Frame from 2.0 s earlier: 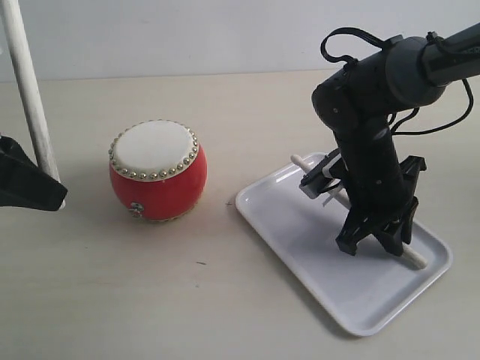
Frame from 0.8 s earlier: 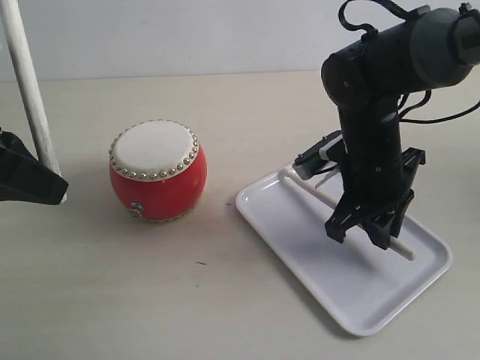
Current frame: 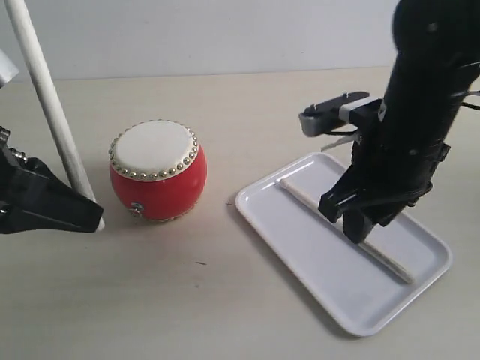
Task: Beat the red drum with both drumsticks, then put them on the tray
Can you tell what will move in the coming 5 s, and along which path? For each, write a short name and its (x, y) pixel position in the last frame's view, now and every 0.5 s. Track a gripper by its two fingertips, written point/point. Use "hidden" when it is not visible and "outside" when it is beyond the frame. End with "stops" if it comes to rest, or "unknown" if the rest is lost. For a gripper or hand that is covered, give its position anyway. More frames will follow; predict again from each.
white wooden drumstick: (53, 106) (112, 143) (121, 151) (121, 151) (121, 151) (118, 152) (120, 142) (289, 73) (334, 205) (330, 232) (329, 239)
robot's left gripper: (90, 221)/(101, 223) (144, 266)/(150, 269) (148, 274)/(153, 279) (149, 276)/(154, 280) (149, 276)/(154, 281) (149, 279)/(153, 283) (149, 272)/(161, 283) (150, 267)/(151, 269) (150, 253)/(150, 253) stops
robot's right gripper: (350, 240)/(378, 223) (223, 190)/(254, 181) (146, 198)/(183, 185) (109, 189)/(150, 178) (99, 206)/(138, 195) (108, 206)/(119, 203) (110, 193)/(121, 191) (284, 110)/(294, 109) (343, 225)/(352, 218) (338, 256)/(346, 249) (336, 262)/(351, 250)

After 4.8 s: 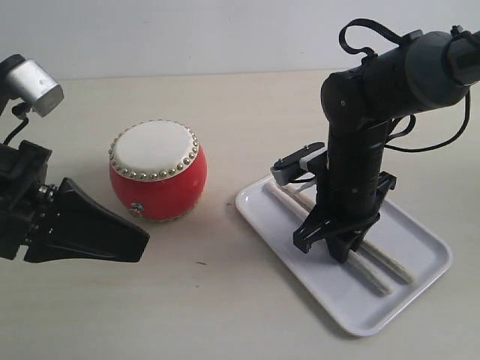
robot's left gripper: (149, 252)/(149, 252) (131, 218)/(131, 218) outside outside outside outside outside outside outside stops
robot's right gripper: (336, 259)/(348, 250) (347, 228)/(349, 226) (407, 191)/(407, 191) (423, 163)/(424, 163) (423, 163)/(423, 163) (423, 163)/(423, 163) (423, 163)/(423, 163) (423, 163)/(423, 163) (423, 163)/(423, 163) (424, 162)/(424, 162) outside

